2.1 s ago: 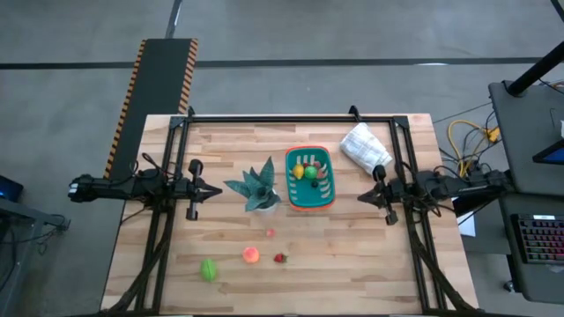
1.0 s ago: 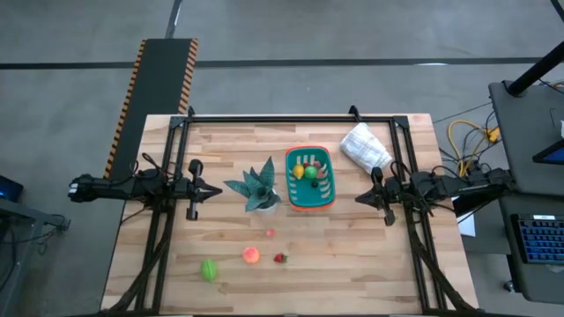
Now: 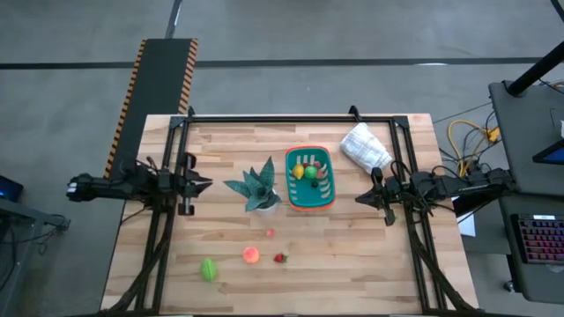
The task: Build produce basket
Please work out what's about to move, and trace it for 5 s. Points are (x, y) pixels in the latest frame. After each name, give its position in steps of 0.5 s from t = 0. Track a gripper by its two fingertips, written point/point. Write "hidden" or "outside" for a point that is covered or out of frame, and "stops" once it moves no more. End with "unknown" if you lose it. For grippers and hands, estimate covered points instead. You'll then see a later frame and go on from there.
green toy watermelon: (209, 269) (209, 269) (209, 269) (209, 269) (209, 269) (209, 269) (209, 269) (209, 269) (209, 270) (208, 273) (204, 280)
robot's left gripper: (214, 182)/(214, 183) (213, 187)/(203, 207) (232, 212)/(221, 231) (227, 230)/(221, 246) (215, 248)/(214, 264) (208, 260)/(219, 269) (203, 273)/(218, 275) (200, 272)/(215, 272) (199, 270)/(214, 269) (201, 272)/(216, 272) (197, 279)/(212, 279)

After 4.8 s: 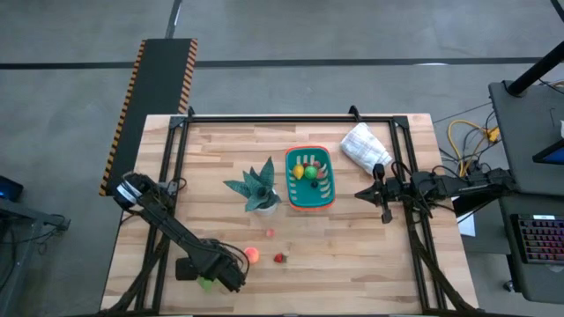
green toy watermelon: (205, 279) (201, 281) (200, 276) (200, 275) (201, 276) (203, 269) (222, 253) (236, 247) (249, 245) (270, 242) (286, 240)
robot's left gripper: (199, 277)/(214, 277) (196, 283)/(211, 283) (194, 279)/(210, 280) (195, 275)/(210, 277) (196, 275)/(208, 277) (198, 267)/(210, 269) (215, 250)/(225, 255) (225, 236)/(233, 245) (247, 236)/(253, 247) (275, 233)/(278, 246) (291, 231)/(292, 245)

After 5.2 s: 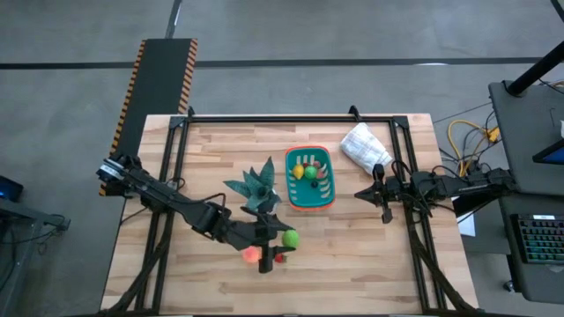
green toy watermelon: (290, 239) (304, 210) (308, 167) (309, 141) (315, 153) (313, 160) (309, 161) (304, 160) stops
robot's left gripper: (294, 229)/(294, 244) (307, 198)/(307, 212) (308, 157)/(310, 170) (311, 135)/(312, 146) (319, 147)/(319, 157) (315, 157)/(313, 168) (308, 152)/(307, 162) (305, 153)/(304, 165) (306, 153)/(305, 166) (315, 166)/(311, 182) (297, 189)/(293, 208)

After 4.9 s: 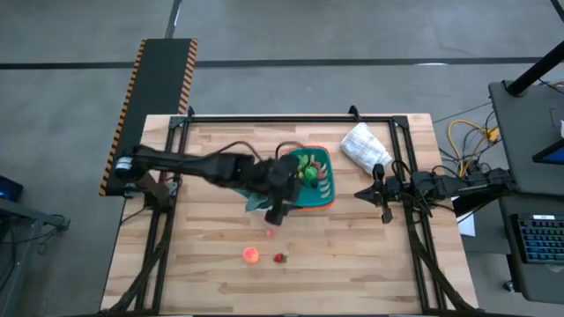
toy peach: (251, 254) hidden hidden (251, 254) (251, 254) hidden hidden hidden hidden hidden (271, 256)
robot's left gripper: (303, 185)/(298, 204) (279, 211)/(278, 230) (267, 235)/(268, 254) (257, 241)/(261, 258) (252, 244)/(256, 260) (250, 246)/(254, 262) (252, 249)/(256, 265) (252, 250)/(255, 265) (253, 253)/(255, 266) (253, 253)/(254, 266) (273, 249)/(274, 264)

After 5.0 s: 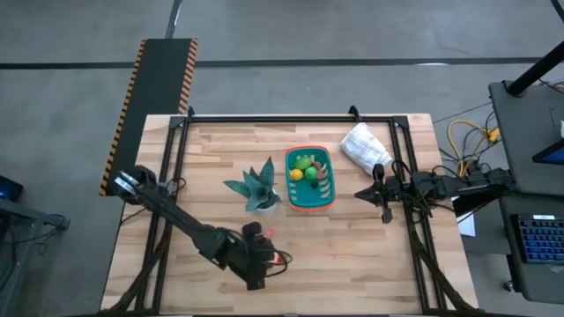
toy peach: (271, 256) (292, 246) (304, 229) (317, 211) (320, 172) (315, 149) (316, 155) (316, 158) (316, 160) (318, 166) (318, 166)
robot's left gripper: (273, 249)/(274, 264) (296, 237)/(294, 251) (310, 225)/(308, 240) (322, 200)/(319, 214) (324, 161)/(322, 175) (317, 142)/(318, 153) (319, 149)/(319, 160) (318, 152)/(318, 164) (318, 152)/(318, 163) (319, 149)/(319, 165) (333, 160)/(329, 182)

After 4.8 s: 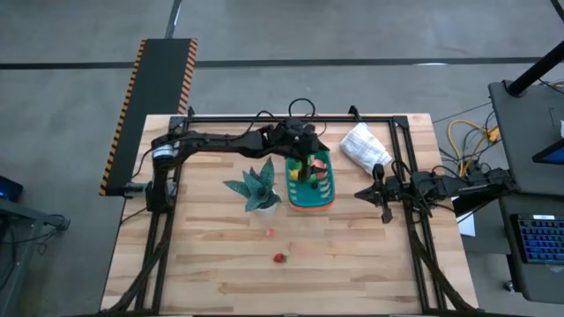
robot's left gripper: (329, 149)/(327, 169) (312, 173)/(311, 197) (278, 209)/(279, 232) (271, 226)/(275, 247) (267, 234)/(273, 254) (249, 236)/(258, 256) (247, 237)/(260, 254) (254, 236)/(268, 250) (257, 232)/(269, 243) (264, 229)/(275, 241) (269, 226)/(279, 238)

